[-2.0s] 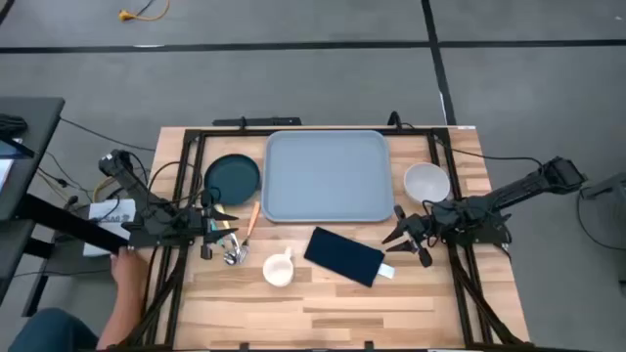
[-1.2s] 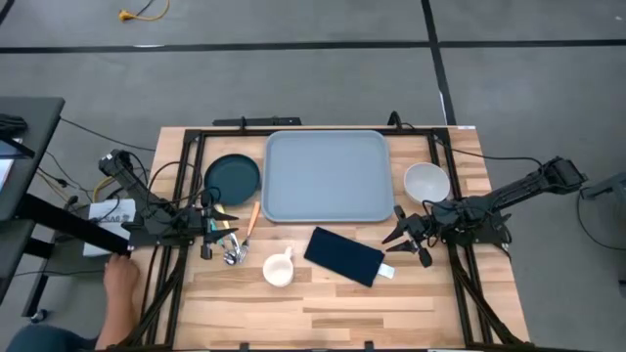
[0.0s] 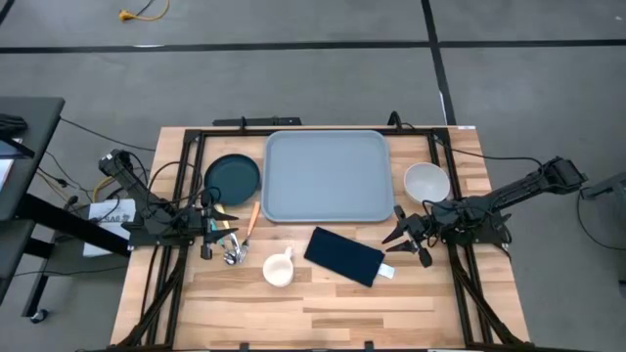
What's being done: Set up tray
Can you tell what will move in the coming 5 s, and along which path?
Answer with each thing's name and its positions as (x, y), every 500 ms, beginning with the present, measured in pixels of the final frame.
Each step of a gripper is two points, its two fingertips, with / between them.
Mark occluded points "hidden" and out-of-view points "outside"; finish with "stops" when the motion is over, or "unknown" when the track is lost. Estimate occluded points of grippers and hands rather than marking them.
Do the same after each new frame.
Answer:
robot's left gripper: (239, 220)/(239, 229) (239, 220)/(239, 229) (238, 220)/(238, 228) (238, 218)/(239, 227) (235, 219)/(236, 228) (233, 217)/(233, 226) (246, 223)/(245, 233) (248, 228)/(247, 238) (261, 230)/(261, 239) (274, 249)/(275, 258) (273, 248)/(274, 256)
robot's right gripper: (385, 251)/(382, 244) (385, 251)/(382, 244) (384, 247)/(381, 241) (383, 241)/(380, 235) (400, 224)/(396, 216) (368, 201)/(368, 195) (327, 222)/(328, 215) (307, 247)/(307, 239) (336, 246)/(336, 238) (355, 257)/(355, 249) (358, 264)/(359, 257)

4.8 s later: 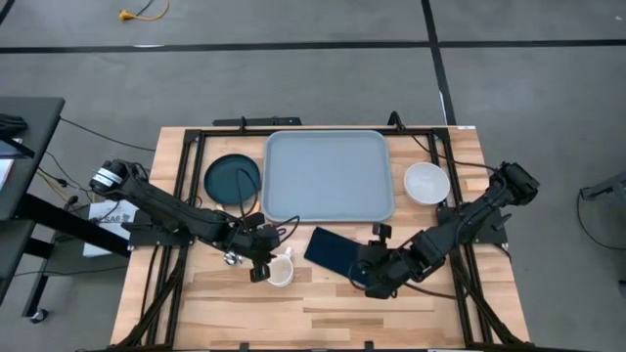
white mug: (279, 269) (279, 269) (278, 268) (277, 267) (284, 235) (282, 162) (281, 149) stops
robot's left gripper: (274, 248)/(275, 256) (272, 249)/(272, 258) (275, 254)/(275, 262) (275, 249)/(275, 257) (279, 250)/(279, 250) (278, 155)/(278, 155) (274, 142)/(274, 142) (275, 135)/(275, 135) (269, 135)/(273, 139) (244, 135)/(250, 142) (232, 181)/(235, 189)
robot's right gripper: (358, 262)/(359, 254) (359, 265)/(359, 257) (357, 266)/(358, 258) (357, 266)/(358, 258) (358, 268)/(359, 260) (364, 274)/(364, 266) (364, 274)/(364, 267) (365, 276)/(365, 268) (366, 278)/(367, 271) stops

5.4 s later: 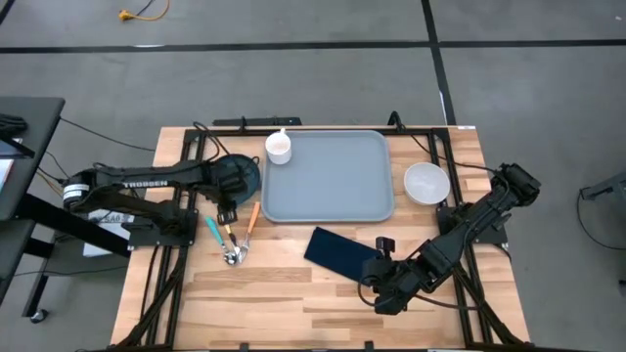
dark teal plate: (232, 179) (232, 179) (232, 179) (234, 179) (234, 179) (235, 173) (236, 167) (266, 180) (293, 191) (299, 188) (303, 185)
robot's left gripper: (232, 196)/(234, 205) (236, 198)/(240, 206) (238, 198)/(242, 206) (239, 199)/(243, 208) (239, 202)/(241, 205) (237, 199)/(237, 199) (246, 193)/(246, 193) (265, 220)/(265, 221) (283, 218)/(282, 218) (290, 209)/(290, 209) (291, 209)/(291, 209)

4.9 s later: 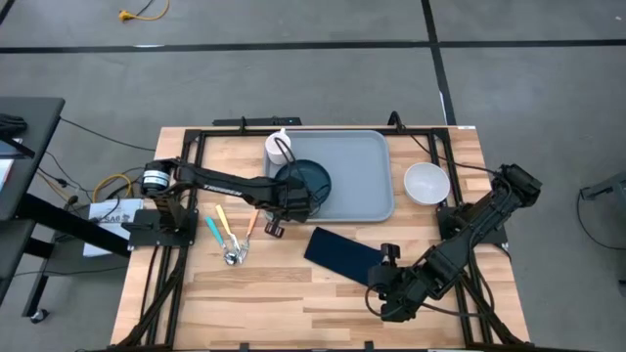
white bowl: (426, 183) (426, 183) (426, 183) (426, 183) (426, 183) (426, 183) (426, 183) (427, 182) (427, 180) (427, 178) (422, 170)
robot's left gripper: (291, 210)/(291, 210) (294, 204)/(293, 207) (287, 194)/(286, 201) (289, 190)/(288, 198) (254, 184)/(253, 193) (251, 188)/(251, 197) (253, 200)/(252, 209) stops
robot's right gripper: (370, 288)/(369, 280) (369, 288)/(369, 280) (367, 284)/(367, 277) (390, 237)/(393, 231) (403, 211)/(406, 204) (416, 201)/(419, 196) (408, 200)/(412, 194) (407, 199)/(415, 189) (407, 198)/(414, 189) (411, 194)/(413, 191) (415, 191)/(415, 191)

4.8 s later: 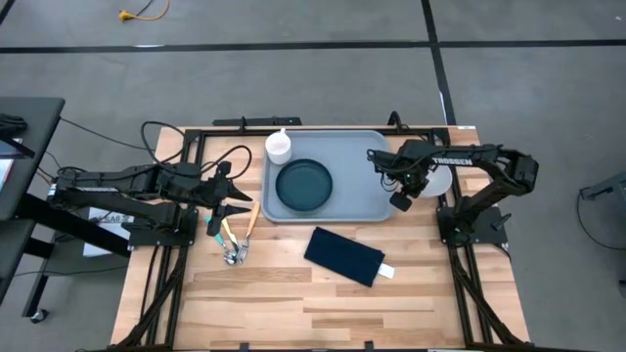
white bowl: (429, 177) (411, 160) (350, 155) (321, 166) (308, 170) (304, 172) (303, 176) stops
robot's right gripper: (416, 194)/(416, 194) (395, 177)/(395, 177) (340, 172)/(340, 172) (317, 187)/(317, 187) (313, 192)/(313, 192) (307, 199)/(307, 199) (309, 199)/(309, 199) (309, 201)/(309, 198) (313, 205)/(311, 195) (323, 214)/(323, 202) (350, 229)/(351, 219)

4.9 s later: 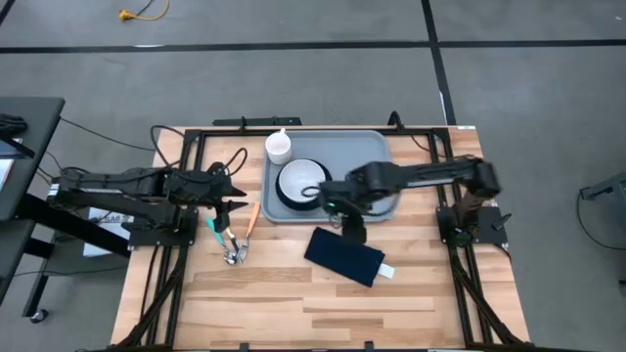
folded navy napkin: (345, 257) (345, 257) (345, 257) (346, 257) (346, 257) (346, 257) (350, 258) (355, 255) (359, 240) (374, 199) (373, 133)
robot's left gripper: (247, 195)/(248, 203) (251, 203)/(252, 210) (251, 204)/(252, 211) (251, 208)/(252, 215) stops
robot's right gripper: (347, 224)/(347, 213) (361, 264)/(361, 254) (360, 287)/(361, 279) (364, 291)/(367, 283) (358, 294)/(360, 286) (363, 286)/(365, 278) (369, 279)/(369, 278) (379, 270)/(379, 270) (381, 233)/(381, 233) (391, 181)/(391, 181) (402, 99)/(402, 99)

